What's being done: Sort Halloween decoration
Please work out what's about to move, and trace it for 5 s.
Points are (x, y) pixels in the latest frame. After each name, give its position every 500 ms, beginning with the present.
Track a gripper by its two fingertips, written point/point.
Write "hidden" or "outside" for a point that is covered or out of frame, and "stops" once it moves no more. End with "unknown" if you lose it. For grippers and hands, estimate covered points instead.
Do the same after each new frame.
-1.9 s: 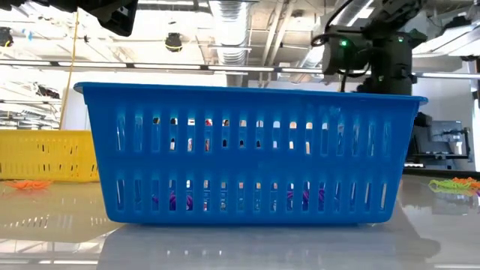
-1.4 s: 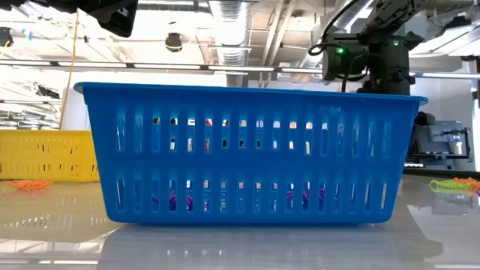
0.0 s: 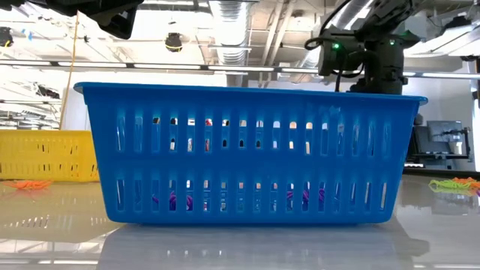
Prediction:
robot's right gripper: (378, 175)/(380, 175) (363, 176)/(379, 176) (369, 194)/(383, 192) (378, 181)/(379, 181) (388, 182)/(397, 181) (393, 191)/(406, 189) (393, 190)/(393, 190) (375, 179)/(375, 179) (356, 160)/(360, 160) (375, 180)/(384, 178) (371, 191)/(381, 191)

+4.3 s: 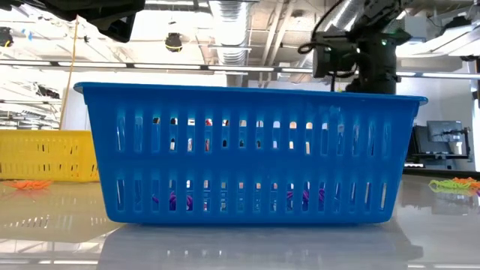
small orange decoration: hidden hidden hidden hidden hidden (245, 80) (218, 79) hidden hidden hidden hidden
robot's left gripper: outside outside outside outside outside outside outside outside outside outside (143, 23)/(142, 22)
robot's right gripper: (373, 172)/(381, 171) (368, 189)/(379, 188) (370, 190)/(377, 189) (367, 187)/(372, 187) (337, 171)/(342, 174) (266, 87)/(270, 95) (161, 89)/(167, 95) (79, 106)/(88, 111) (84, 102)/(102, 113) (213, 97)/(219, 103) (309, 111)/(314, 115)

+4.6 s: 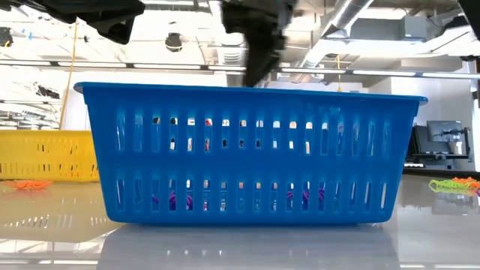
robot's left gripper: (142, 3)/outside (142, 27)/(142, 27) (153, 47)/(153, 47) (178, 11)/(178, 11) (178, 23)/(178, 23) stops
robot's right gripper: (244, 92)/(247, 98) (321, 118)/(328, 120) (363, 162)/(373, 161) (369, 180)/(379, 178) (376, 182)/(383, 181) (383, 184)/(383, 184) (363, 170)/(363, 170) (348, 163)/(352, 162) (351, 183)/(363, 180) (356, 184)/(361, 183) (356, 174)/(358, 174)

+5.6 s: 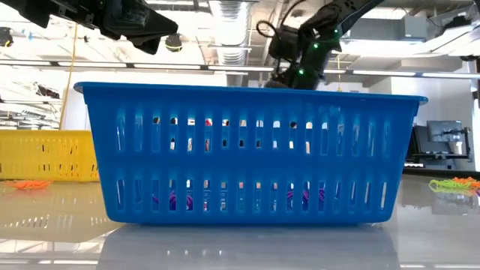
robot's left gripper: (176, 25)/(176, 25) (176, 25)/(176, 25) (176, 26)/(176, 26) (161, 55)/(161, 55) outside outside outside outside outside outside outside
robot's right gripper: (286, 137)/(287, 137) (255, 118)/(258, 119) (253, 117)/(263, 122) (251, 100)/(256, 106) (277, 46)/(278, 52) (302, 5)/(300, 20) (306, 7)/(302, 21) (304, 6)/(301, 21) (307, 6)/(303, 21) stops

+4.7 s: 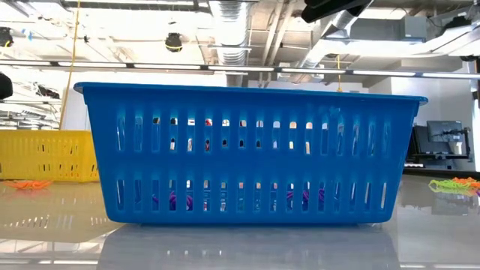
orange plastic spider: (29, 184) (29, 184) (29, 184) (29, 184) (29, 184) (29, 184) (29, 184) (29, 184) (32, 185) (18, 188) (13, 187)
purple plastic spider: hidden hidden hidden (31, 8) (154, 28) (185, 141) (185, 195) stops
robot's left gripper: outside outside outside outside outside (207, 28)/(184, 3) (34, 98)/outside (35, 161)/outside (31, 194)/outside (15, 194)/(14, 194) (63, 84)/(63, 84)

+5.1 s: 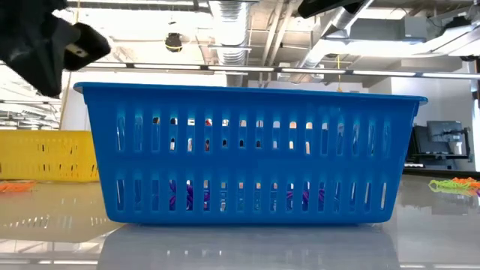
orange plastic spider: (12, 187) (12, 187) (12, 187) (12, 187) (11, 187) (8, 187) hidden (69, 101) (98, 56) hidden hidden
robot's left gripper: (52, 90)/(52, 90) (26, 165)/outside (34, 171)/outside (39, 170)/outside (40, 175)/outside (19, 196)/outside (18, 191)/(18, 191) (94, 64)/(94, 64) (112, 64)/(111, 64) (96, 71)/(85, 67) outside

